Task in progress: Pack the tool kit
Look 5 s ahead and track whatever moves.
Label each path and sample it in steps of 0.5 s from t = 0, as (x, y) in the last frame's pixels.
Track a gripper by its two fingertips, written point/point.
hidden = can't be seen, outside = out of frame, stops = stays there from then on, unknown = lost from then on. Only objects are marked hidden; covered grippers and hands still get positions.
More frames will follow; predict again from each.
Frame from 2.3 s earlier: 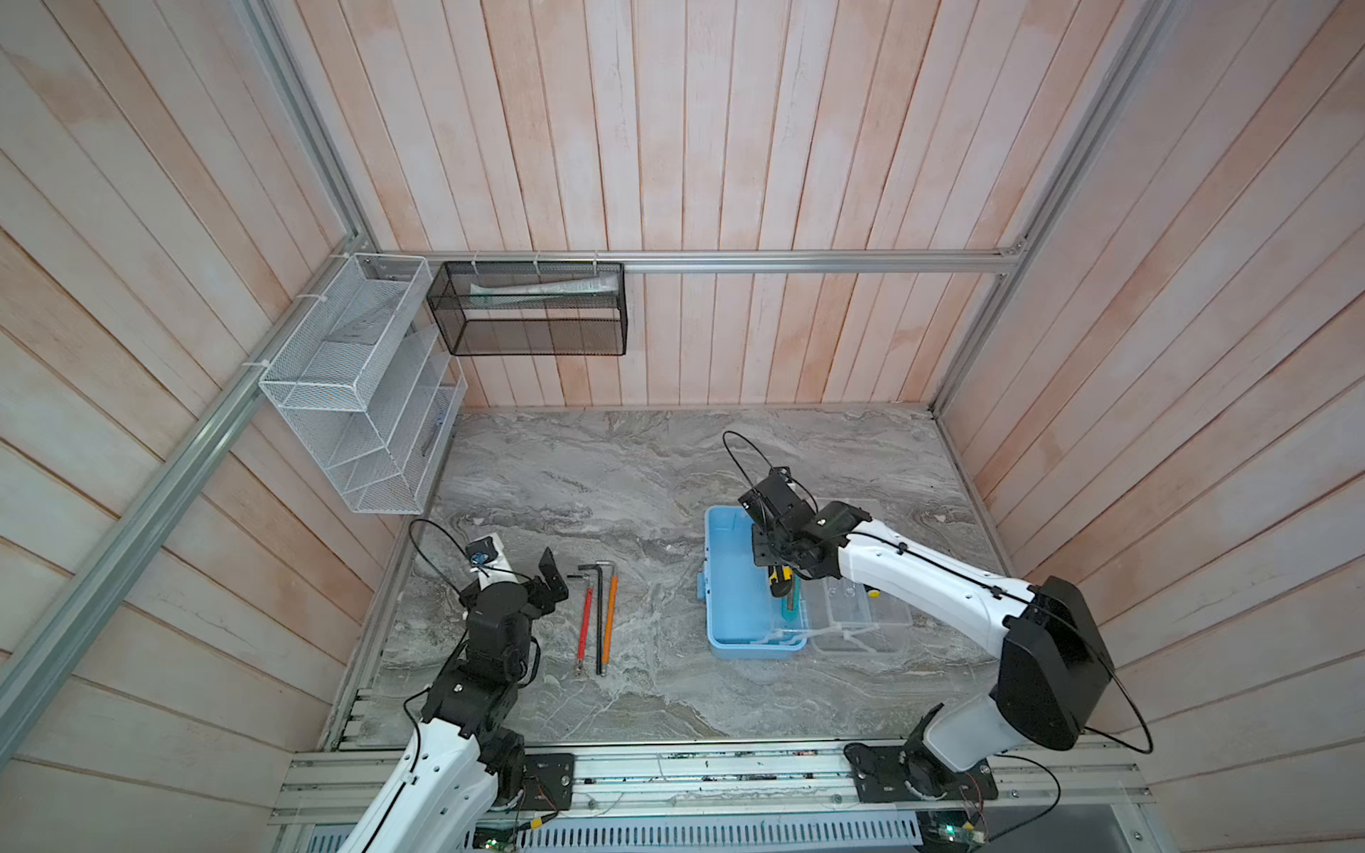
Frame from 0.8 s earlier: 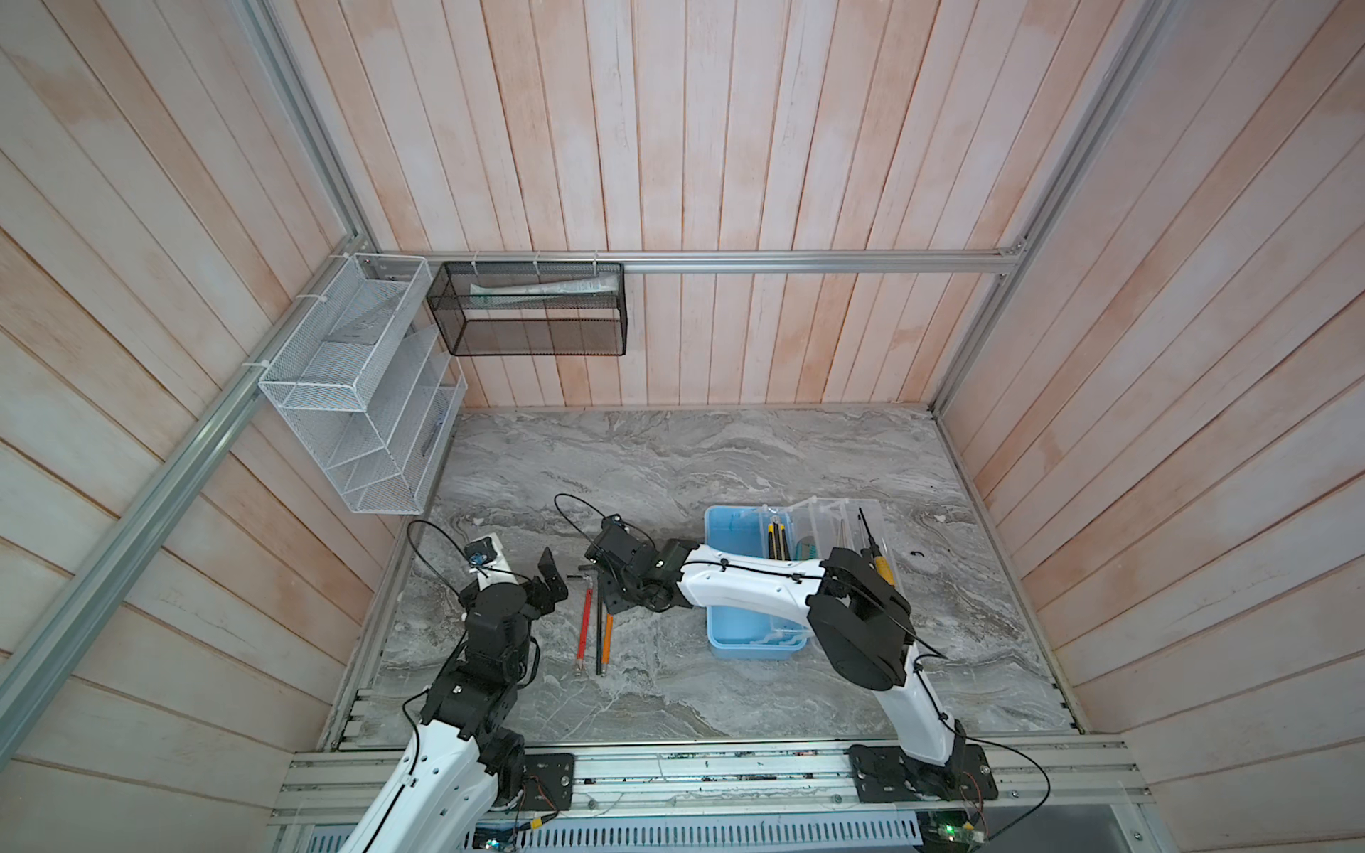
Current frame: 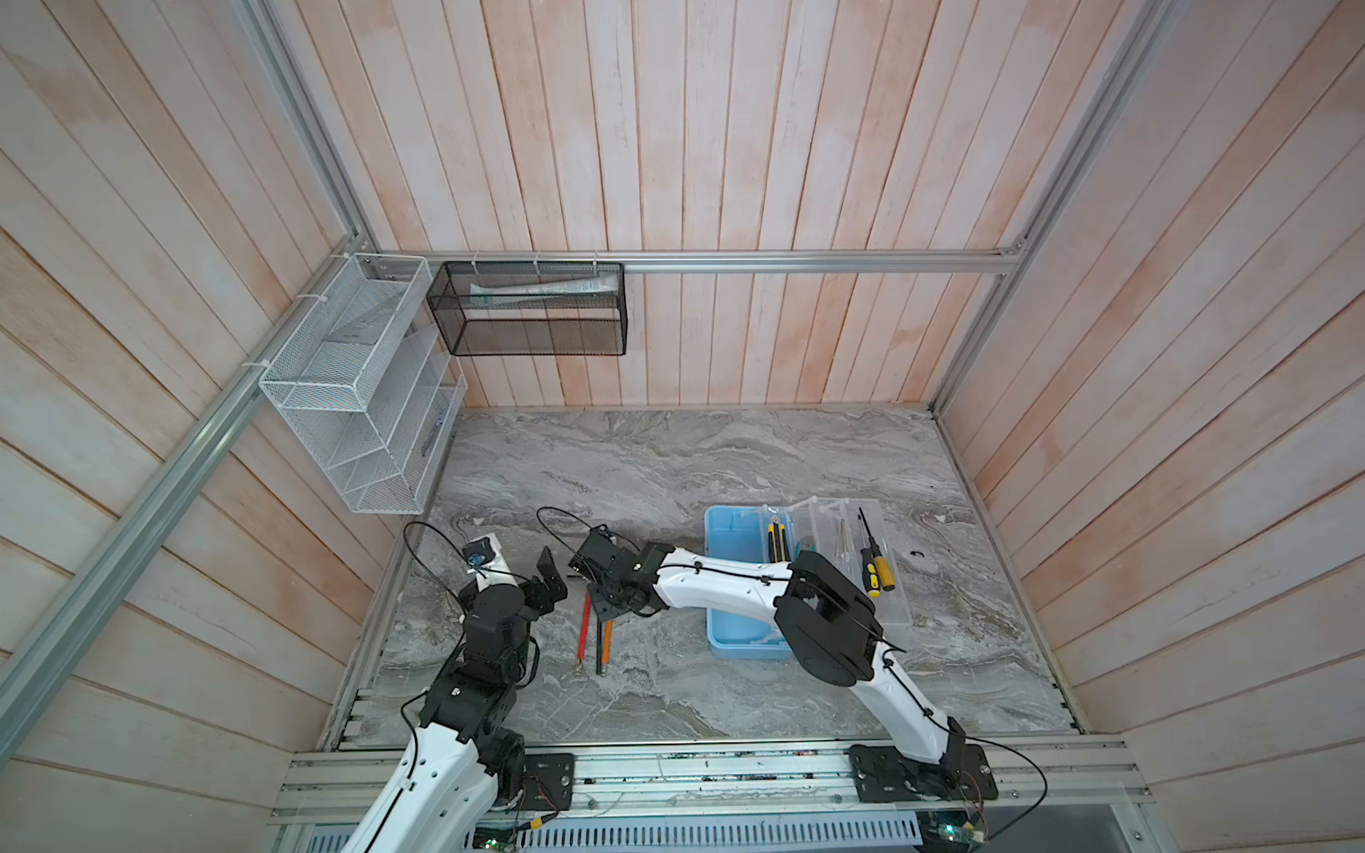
orange hex key: (610, 614) (633, 623) (638, 620) (646, 616) (657, 613) (663, 589) (714, 583) (744, 592) stops
robot's left gripper: (491, 570)/(547, 551) (491, 569)/(547, 551) (491, 569)/(547, 551) (491, 569)/(547, 551) (494, 569)/(549, 551) (526, 570)/(577, 563) (541, 576)/(589, 572) stops
robot's right gripper: (602, 600)/(619, 593) (622, 596)/(628, 592) (614, 593)/(625, 586) (620, 596)/(625, 594) (632, 593)/(634, 592) (645, 558)/(648, 558) (716, 541)/(718, 540) (743, 562)/(745, 562) (739, 565)/(740, 565) (734, 561)/(743, 561) (703, 546)/(717, 545)

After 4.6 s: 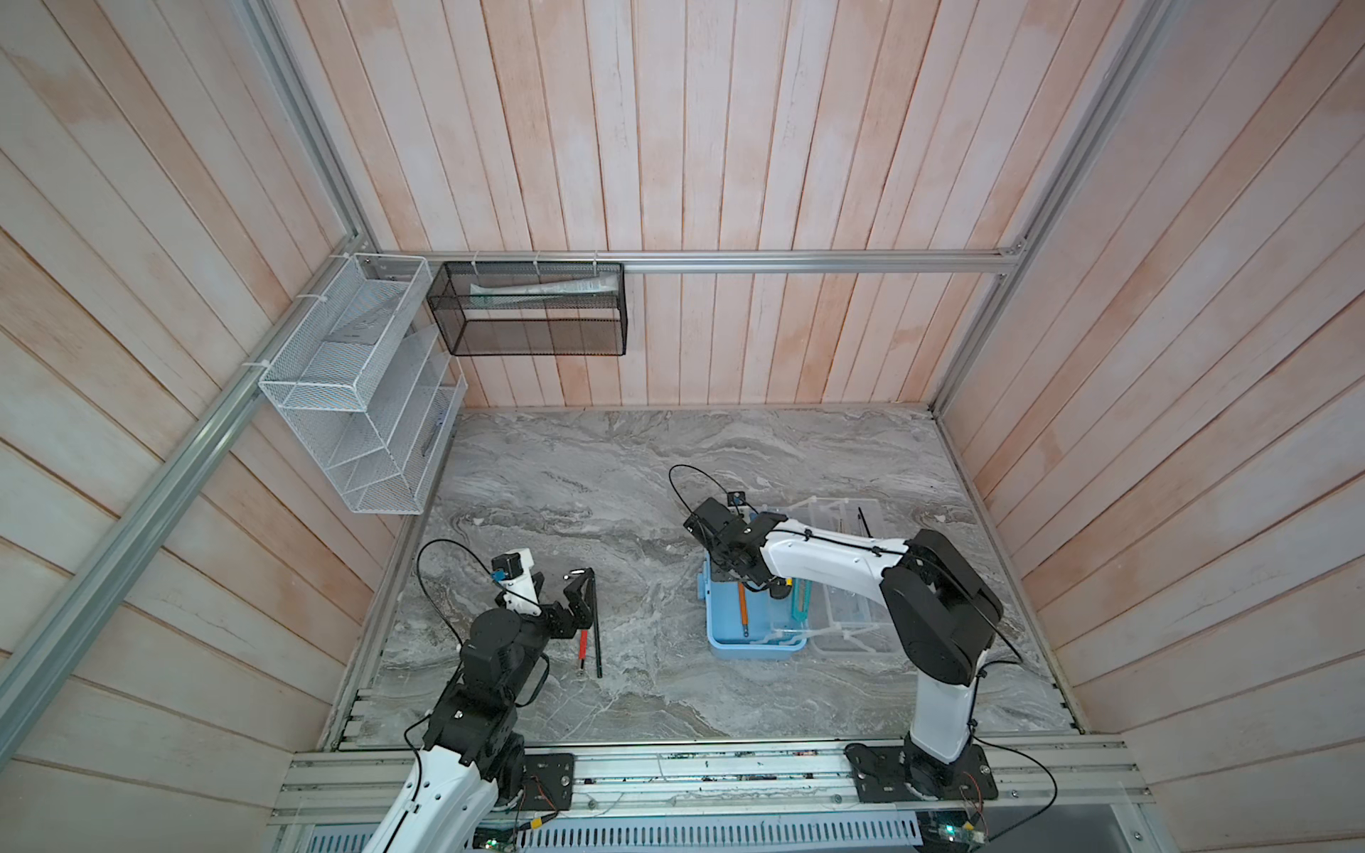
black hex key: (595, 621) (595, 621) (595, 621) (596, 620) (601, 618) (615, 611) (629, 603) (659, 589) (695, 577) (742, 584) (736, 591)
robot's left gripper: (543, 574)/(591, 572) (531, 578)/(580, 569) (513, 585)/(561, 568) stops
robot's right gripper: (734, 561)/(744, 561) (679, 545)/(693, 543) (592, 607)/(606, 602) (587, 617)/(597, 612) (597, 615)/(607, 610) (617, 608)/(627, 603) (622, 594)/(622, 594) (646, 579)/(646, 579) (703, 551)/(703, 551) (739, 566)/(739, 565) (732, 577)/(733, 577)

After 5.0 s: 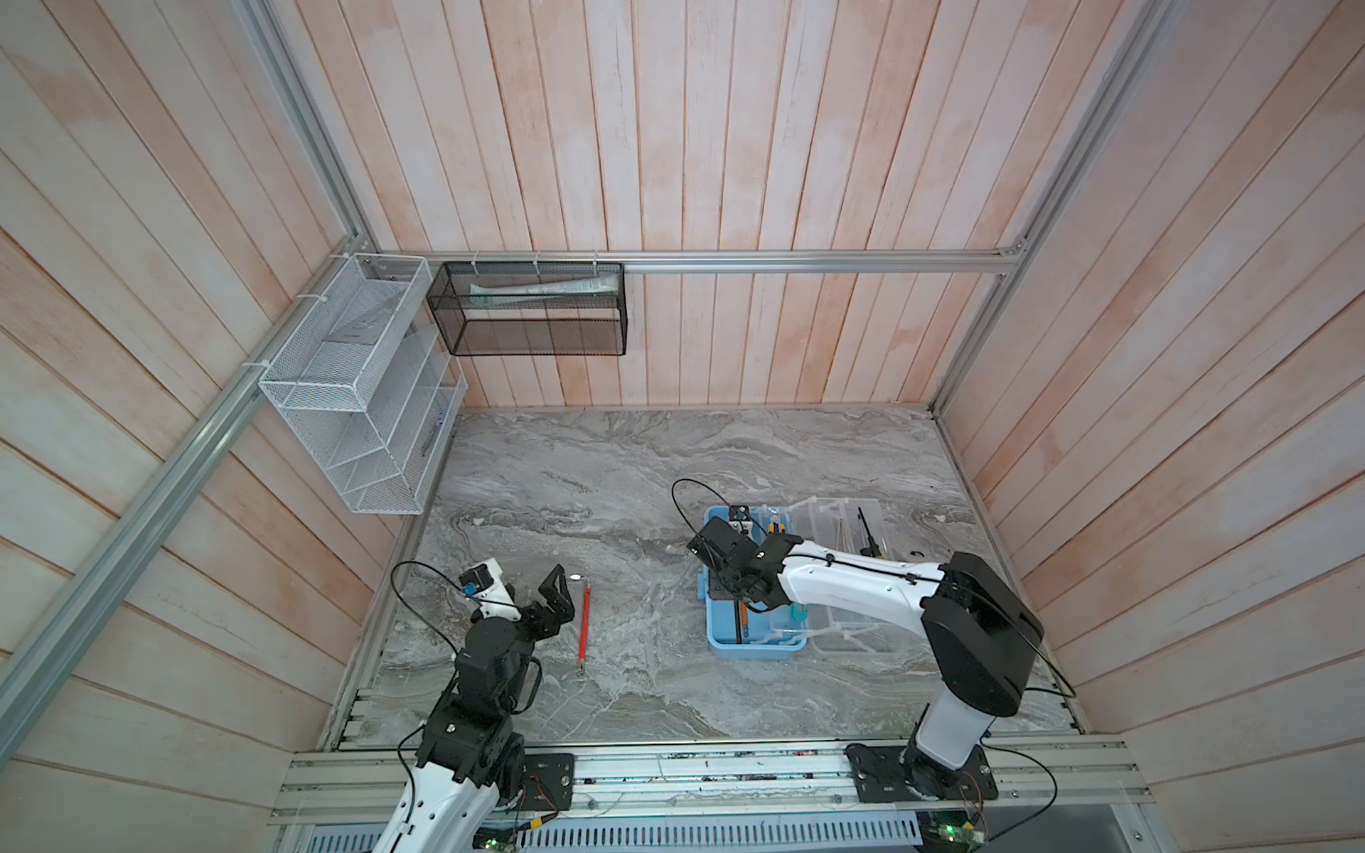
red hex key: (584, 623) (584, 623) (584, 623) (584, 623) (584, 623) (584, 623) (608, 618) (616, 618) (651, 598) (685, 577) (691, 551)
robot's left gripper: (512, 586)/(560, 569) (512, 586)/(560, 569) (512, 586)/(560, 569) (496, 594)/(542, 570) (489, 600)/(534, 573) (489, 600)/(534, 573) (489, 600)/(534, 573) (490, 599)/(535, 573) (493, 598)/(538, 572) (505, 595)/(552, 572) (511, 589)/(559, 570)
robot's right gripper: (732, 577)/(733, 577) (733, 579)/(734, 579) (725, 572)/(734, 572) (609, 571)/(625, 568) (571, 593)/(588, 587) (573, 599)/(588, 592) (593, 595)/(597, 593) (599, 592)/(602, 591) (628, 576)/(630, 575) (671, 550)/(672, 549) (733, 531)/(733, 531)

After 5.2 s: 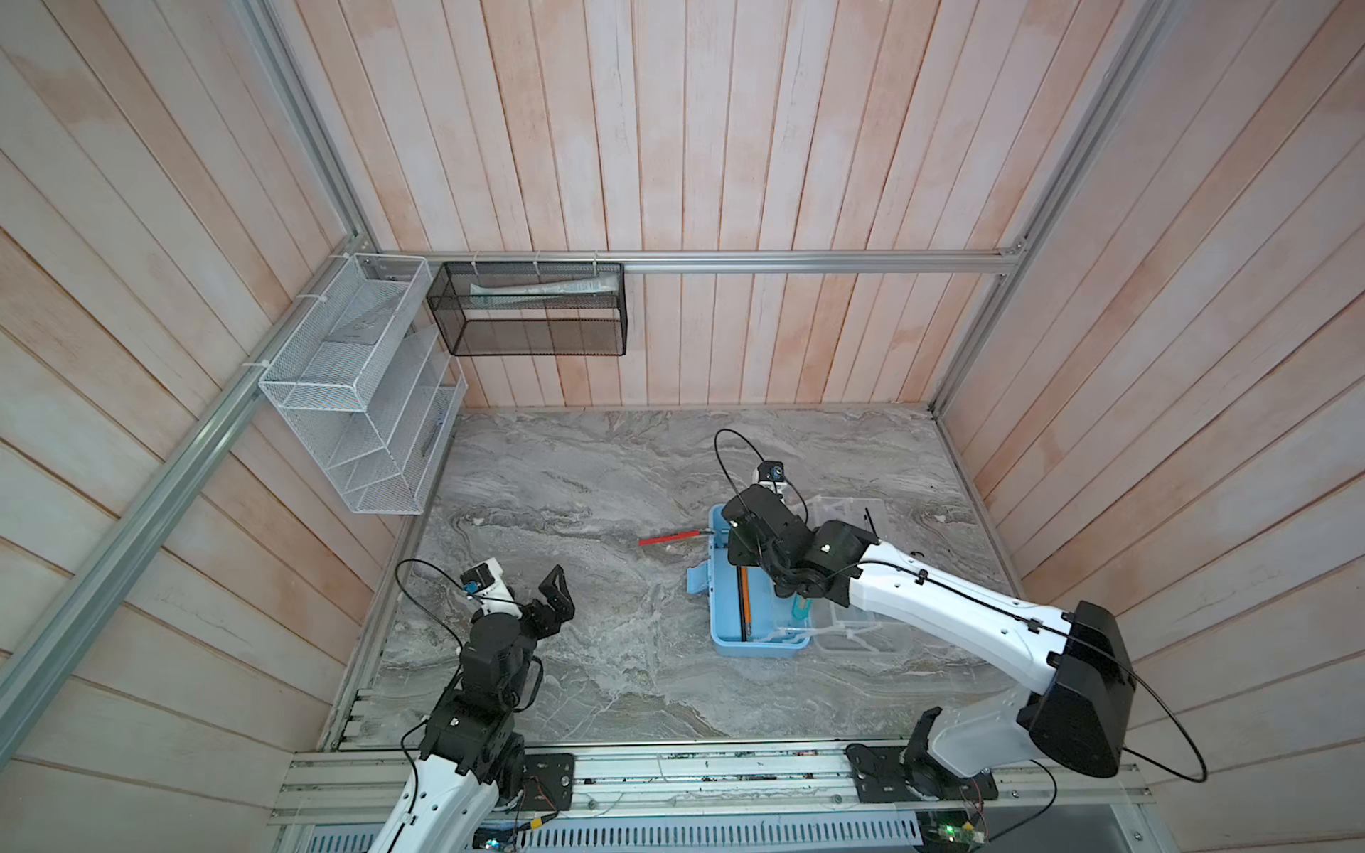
red hex key: (676, 537) (710, 531) (712, 535) (713, 538) (714, 542) (714, 546) (714, 542) (722, 543) (726, 555) (730, 573) (730, 580)
robot's right gripper: (747, 527)/(747, 527) (683, 511)/(695, 509) (660, 518)/(679, 503) (671, 522)/(686, 504) (679, 529)/(691, 512) (688, 530)/(691, 526) (689, 523)/(691, 521) (732, 521)/(735, 520) (723, 557)/(726, 557) (721, 563)/(724, 563) (721, 578)/(725, 578)

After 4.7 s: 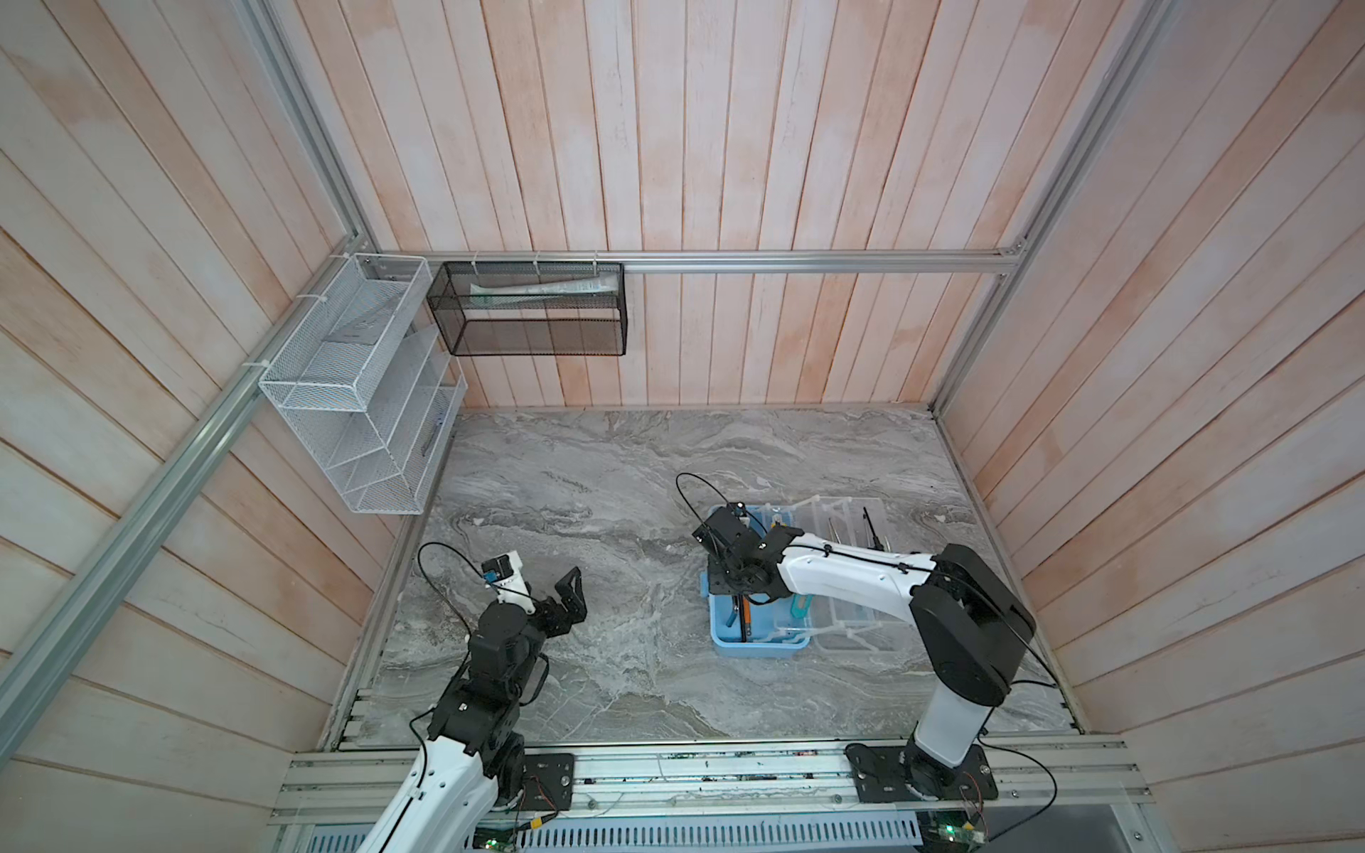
orange hex key: (744, 586) (744, 586) (744, 586) (744, 586) (727, 588) (698, 592) stops
black hex key: (738, 591) (740, 591) (740, 591) (740, 591) (722, 593) (689, 598) stops
red hex key: (732, 580) (729, 580) (729, 580) (729, 580) (712, 583) (679, 589) stops
blue toolbox with clear lid: (808, 578) (808, 578) (808, 578) (808, 578) (788, 581) (753, 586) stops
robot's left gripper: (530, 584)/(578, 571) (531, 586)/(579, 573) (591, 551)/(640, 548) (681, 545)/(731, 552) (668, 564)/(715, 573) (614, 565)/(661, 568) (619, 545)/(620, 545) (640, 572)/(641, 572) (650, 568)/(651, 568) stops
robot's right gripper: (726, 575)/(729, 575) (716, 575)/(729, 574) (728, 533)/(746, 533) (797, 540)/(817, 543) (815, 560)/(834, 564) (852, 544)/(864, 548) (870, 577)/(871, 578) (851, 580)/(851, 580) (832, 579)/(832, 580) (828, 569)/(828, 569) (861, 567)/(861, 567)

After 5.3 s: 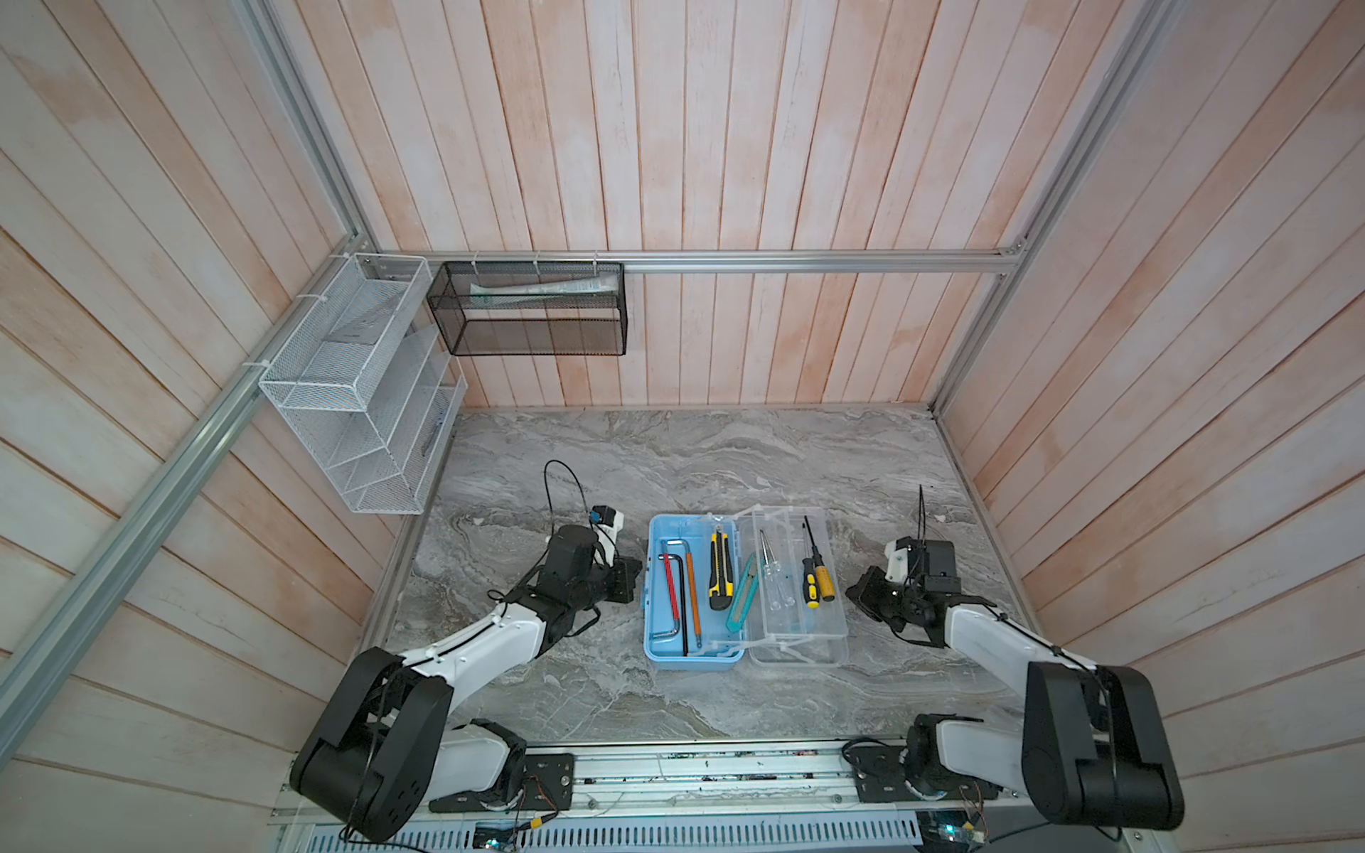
blue toolbox with clear lid: (744, 589) (744, 589) (742, 589) (739, 586) (733, 583) (718, 583) (707, 585) (701, 585) (695, 586) (707, 590) (729, 595)
robot's left gripper: (641, 566)/(642, 566) (644, 577)/(645, 577) (645, 578)/(646, 578) (644, 577)/(644, 577) (647, 577)/(647, 577) (649, 576)/(650, 576) (648, 574)/(649, 574) (618, 575)/(622, 574) (627, 571)/(662, 574) (657, 590)/(682, 596) (685, 612)/(712, 624)
robot's right gripper: (848, 591)/(848, 592) (825, 588)/(825, 588) (824, 575)/(824, 575) (827, 570)/(827, 570) (816, 544)/(816, 544) (755, 524)/(755, 524) (655, 520)/(655, 520) (632, 496)/(636, 496) (725, 553)/(744, 550) (730, 556)/(751, 554) (744, 528)/(765, 527)

